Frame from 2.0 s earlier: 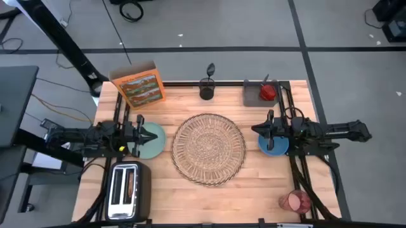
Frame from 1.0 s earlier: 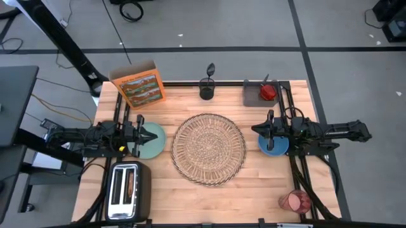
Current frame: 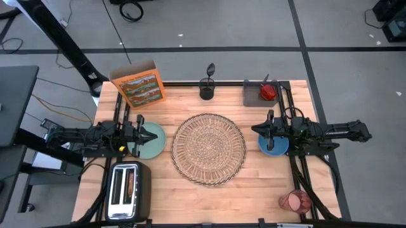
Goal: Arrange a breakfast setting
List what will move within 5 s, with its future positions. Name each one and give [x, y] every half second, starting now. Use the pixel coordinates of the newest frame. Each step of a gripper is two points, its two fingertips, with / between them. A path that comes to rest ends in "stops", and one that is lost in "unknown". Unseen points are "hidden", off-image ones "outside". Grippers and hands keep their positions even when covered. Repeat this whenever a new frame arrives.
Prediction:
robot's left gripper: [158, 136]/[158, 137] [158, 136]/[158, 137] [157, 134]/[157, 136] [154, 128]/[154, 129] [166, 130]/[166, 131] [177, 134]/[177, 135] [179, 131]/[179, 133] [179, 131]/[179, 133] [179, 131]/[179, 133] [179, 131]/[179, 133] [180, 128]/[180, 129]
robot's right gripper: [250, 128]/[250, 127] [250, 128]/[250, 127] [250, 128]/[250, 127] [250, 128]/[250, 127] [250, 128]/[250, 127] [250, 128]/[250, 127] [254, 121]/[254, 120] [257, 113]/[257, 113] [258, 114]/[258, 113] [261, 131]/[262, 130] [257, 141]/[263, 139]

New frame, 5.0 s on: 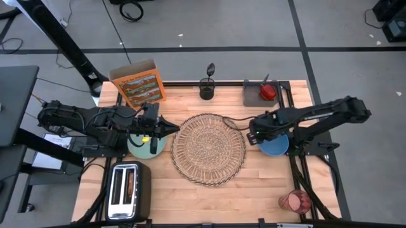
blue bowl: [273, 141] [273, 140] [265, 135] [225, 127] [211, 136] stops
robot's left gripper: [180, 128]/[180, 129] [179, 131]/[179, 132] [175, 133]/[175, 134] [165, 131]/[165, 132] [157, 136]/[156, 137] [157, 136]/[157, 137] [157, 135]/[157, 137] [161, 130]/[161, 132] [163, 137]/[167, 141] [160, 145]/[165, 148] [162, 149]/[163, 149]
robot's right gripper: [256, 141]/[263, 139] [256, 144]/[261, 143] [259, 143]/[259, 143] [225, 143]/[225, 142] [216, 152]/[216, 152] [215, 154]/[215, 154] [217, 156]/[215, 152] [210, 150]/[209, 144] [219, 138]/[219, 132] [221, 140]/[222, 134] [224, 139]/[224, 133]

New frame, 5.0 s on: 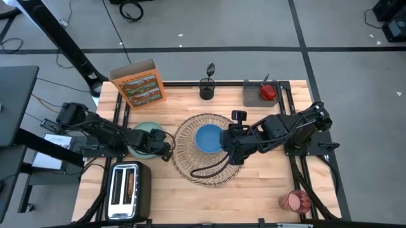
blue bowl: [210, 138] [210, 138] [211, 138] [213, 136] [213, 136] [213, 136] [214, 135] [217, 134] stops
mint green plate: [147, 140] [159, 140] [170, 151] [184, 156] [180, 155] [179, 155] [187, 156] [192, 158] stops
robot's left gripper: [162, 148]/[163, 149] [163, 150]/[163, 151] [163, 170]/[163, 171] [174, 172]/[173, 172] [170, 172]/[170, 172] [169, 170]/[169, 171] [181, 173]/[180, 174] [185, 171]/[185, 172] [181, 172]/[179, 176] [172, 156]/[171, 162] [171, 134]/[171, 141]
robot's right gripper: [223, 139]/[224, 133] [236, 123]/[236, 117] [243, 122]/[244, 115] [244, 126]/[245, 120] [244, 125]/[245, 119] [244, 125]/[245, 119] [245, 132]/[246, 126] [243, 152]/[243, 146] [238, 159]/[238, 151] [219, 140]/[220, 133] [222, 144]/[222, 138]

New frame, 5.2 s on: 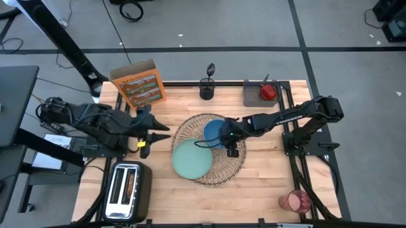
robot's left gripper: [170, 129]/[171, 135] [171, 127]/[171, 133] [171, 127]/[171, 133] [171, 125]/[171, 131] [171, 118]/[172, 124] [169, 113]/[170, 123] [168, 108]/[169, 118] [168, 95]/[171, 103] [167, 87]/[170, 96] [169, 90]/[171, 100] [173, 117]/[173, 126]
robot's right gripper: [221, 146]/[220, 140] [217, 142]/[217, 135] [215, 140]/[215, 133] [215, 149]/[214, 143] [215, 131]/[217, 124] [241, 105]/[249, 99] [246, 101]/[258, 96] [252, 94]/[265, 90] [252, 99]/[265, 93] [255, 147]/[268, 142] [279, 205]/[294, 197]

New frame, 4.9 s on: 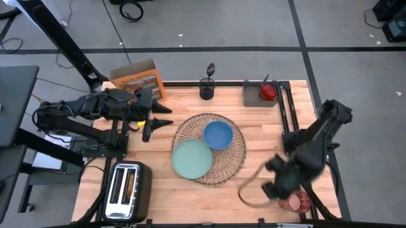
translucent red cup: [295, 202] [294, 202] [294, 201] [293, 201] hidden [235, 101] [233, 101] stops
robot's left gripper: [173, 113]/[173, 122] [174, 119]/[174, 129] [175, 118]/[175, 128] [174, 118]/[174, 127] [164, 111]/[165, 120] [164, 96]/[167, 105] [167, 85]/[170, 94] [165, 81]/[169, 89] [165, 81]/[169, 89] [166, 80]/[170, 88] [168, 79]/[172, 87]
robot's right gripper: [275, 196]/[289, 188] [282, 212]/[296, 204] [282, 206]/[287, 203] [282, 199]/[282, 199] [264, 156]/[264, 156] [245, 112]/[245, 112] [236, 107]/[236, 107] [232, 107]/[232, 107] [232, 106]/[231, 104] [233, 106]/[231, 102] [234, 87]/[236, 83]

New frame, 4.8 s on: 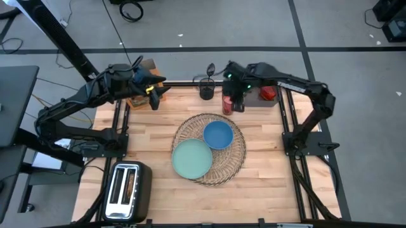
red apple: [268, 92] [268, 92] [268, 92] [268, 91] [268, 92] [268, 93] [269, 94] [269, 94] [269, 94] [265, 92] [258, 87]
robot's left gripper: [167, 80]/[171, 88] [170, 83]/[173, 91] [171, 90]/[173, 98] [171, 92]/[173, 100] [171, 90]/[173, 98] [170, 88]/[173, 96] stops
robot's right gripper: [229, 100]/[230, 95] [250, 78]/[255, 75] [255, 84]/[260, 81] [259, 87]/[264, 84] [259, 88]/[264, 86] [258, 89]/[262, 86] [260, 91]/[264, 89] [260, 91]/[263, 89] [262, 89]/[263, 89] [261, 84]/[261, 84] [257, 75]/[257, 75]

